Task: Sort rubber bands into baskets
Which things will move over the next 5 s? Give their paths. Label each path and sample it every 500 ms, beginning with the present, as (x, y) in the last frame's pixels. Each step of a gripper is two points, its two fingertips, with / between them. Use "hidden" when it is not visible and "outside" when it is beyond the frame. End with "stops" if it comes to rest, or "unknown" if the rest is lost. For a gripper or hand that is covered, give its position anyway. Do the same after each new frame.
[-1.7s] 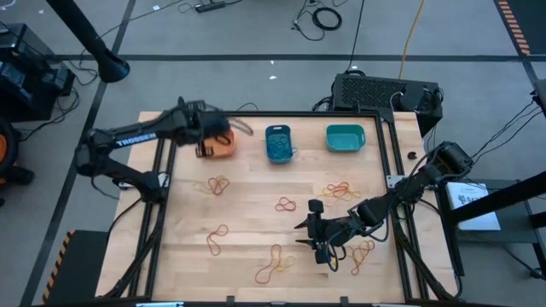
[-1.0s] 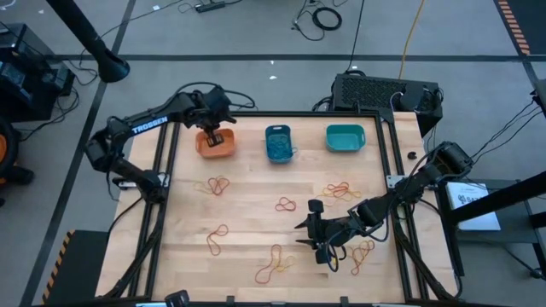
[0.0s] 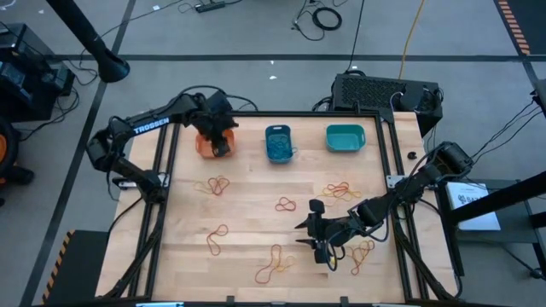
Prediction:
red rubber band: (338, 191) (338, 191) (338, 191) (338, 191) (337, 190) (330, 185) (309, 189) (314, 208) (337, 203) (326, 200) (324, 202)
yellow rubber band: (343, 194) hidden hidden hidden hidden (331, 187) (311, 190) (314, 206) (330, 200) (324, 199) (323, 201)
yellow rubber band: (331, 197) (331, 197) (331, 197) (331, 197) (331, 196) (329, 190) (313, 193) (315, 207) (328, 200) stops
robot's left gripper: (223, 143)/(225, 148) (251, 210)/(248, 217) (256, 236)/(252, 243) (256, 235)/(253, 242) (256, 235)/(253, 242) (256, 234)/(252, 241) (256, 232)/(253, 240) (258, 229)/(255, 237) (257, 229)/(255, 237) (257, 229)/(255, 237) (270, 226)/(267, 234)
robot's right gripper: (296, 240)/(295, 229) (318, 220)/(321, 210) (351, 197)/(356, 191) (351, 194)/(355, 189) (352, 191)/(353, 190) (342, 182)/(342, 182) (313, 183)/(313, 183) (316, 193)/(316, 193) (359, 186)/(359, 186) (328, 208)/(328, 208) (330, 208)/(330, 208)

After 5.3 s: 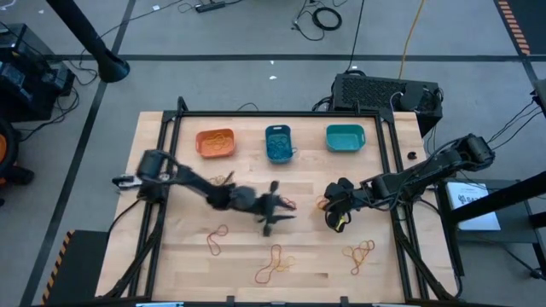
red rubber band: (323, 203) (323, 203) (322, 203) (328, 202) (327, 205) (322, 208) (313, 212) (312, 217) (308, 218) (306, 206) (308, 197)
yellow rubber band: (322, 202) (322, 203) (322, 203) (328, 201) (327, 203) (326, 204) (323, 204) (318, 210) (311, 212) (308, 201) (309, 192)
robot's left gripper: (297, 209)/(295, 216) (319, 201)/(318, 207) (317, 202)/(316, 207) (325, 201)/(325, 202) (329, 203)/(328, 203) (325, 204)/(325, 205) (322, 210)/(322, 210) (317, 209)/(317, 209) (309, 207)/(309, 207) (312, 195)/(312, 195) (312, 179)/(312, 179)
robot's right gripper: (323, 209)/(323, 209) (323, 208)/(323, 208) (320, 207)/(320, 207) (330, 208)/(331, 205) (331, 204)/(332, 198) (325, 213)/(325, 208) (319, 217)/(319, 211) (313, 210)/(313, 210) (307, 214)/(307, 213) (302, 216)/(302, 213) (304, 201)/(307, 190)

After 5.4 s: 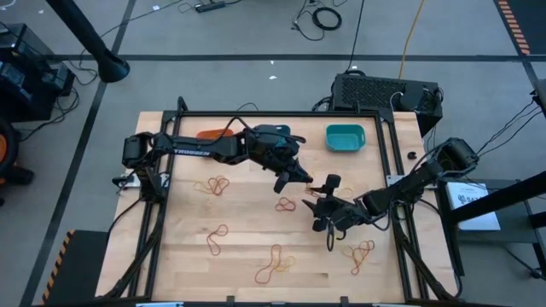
red rubber band: (311, 190) (307, 193) (313, 190) (321, 190) (323, 192) (323, 192) (323, 192) (325, 195) stops
yellow rubber band: (310, 186) (306, 189) (302, 192) (293, 181) (285, 163) (279, 150) (247, 148) (216, 147) stops
robot's left gripper: (312, 180)/(312, 180) (310, 181)/(310, 182) (304, 187)/(304, 187) (302, 182)/(302, 182) (286, 159)/(286, 159) (281, 139)/(281, 139) (251, 142)/(251, 142) (221, 140)/(221, 140) (216, 140)/(216, 140) (214, 136)/(215, 140) (205, 144)/(207, 148)
robot's right gripper: (303, 200)/(306, 189) (305, 195)/(305, 194) (326, 188)/(326, 188) (339, 195)/(339, 195) (336, 199)/(339, 195) (337, 192)/(343, 185) (332, 190)/(338, 184) (316, 198)/(321, 191) (312, 200)/(316, 192) stops

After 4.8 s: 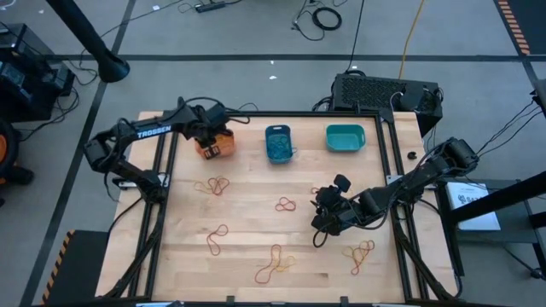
robot's left gripper: (206, 136)/(208, 140) (212, 162)/(214, 166) (243, 219)/(242, 224) (237, 222)/(236, 227) (202, 185)/(202, 190) (209, 186)/(209, 190) (208, 188)/(208, 192) (207, 189)/(207, 191) (212, 177)/(212, 177) (209, 177)/(209, 177) (204, 181)/(204, 188)
robot's right gripper: (312, 200)/(316, 192) (304, 203)/(308, 195) (289, 232)/(290, 222) (290, 238)/(290, 228) stops

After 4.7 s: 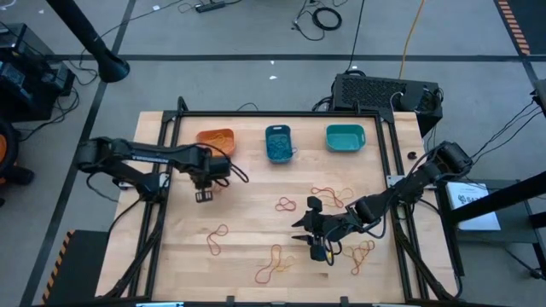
red rubber band: (218, 185) (218, 185) (218, 185) (218, 185) (217, 179) (222, 167) (224, 172) (222, 181) (219, 185) (214, 180) (217, 174)
yellow rubber band: (206, 187) (206, 187) (206, 187) (206, 185) (206, 175) (207, 163) (209, 168) (208, 177) (202, 181) (196, 173) hidden
robot's left gripper: (205, 179)/(205, 182) (207, 183)/(207, 190) (208, 187)/(208, 187) (207, 180)/(207, 180) (208, 163)/(208, 163) (211, 148)/(211, 148) (215, 152)/(215, 152) (201, 174)/(201, 174) (189, 173)/(189, 173) (180, 152)/(180, 152) (205, 144)/(205, 144)
robot's right gripper: (292, 237)/(292, 227) (292, 237)/(292, 227) (292, 237)/(292, 227) (289, 220)/(291, 210) (287, 212)/(290, 202) stops

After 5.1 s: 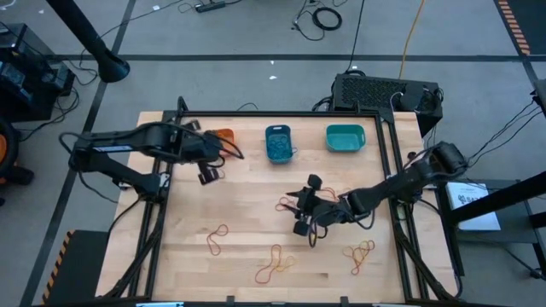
red rubber band: (218, 173) (236, 177) stops
robot's left gripper: (214, 151)/(214, 151) (228, 156)/(228, 156) (214, 130)/(214, 130) (210, 127)/(210, 127) (213, 133)/(213, 133) (209, 133)/(212, 138) (224, 170)/(225, 176) (252, 222)/(250, 229) (264, 245)/(262, 251) (274, 250)/(272, 257) (273, 251)/(270, 258)
robot's right gripper: (283, 204)/(286, 195) (262, 205)/(264, 195) (264, 205)/(266, 196) (287, 207)/(289, 197) (296, 204)/(300, 195) (296, 204)/(300, 195) (297, 230)/(298, 220) (306, 243)/(308, 233) (343, 262)/(348, 256) (346, 253)/(351, 247) (353, 253)/(356, 248)

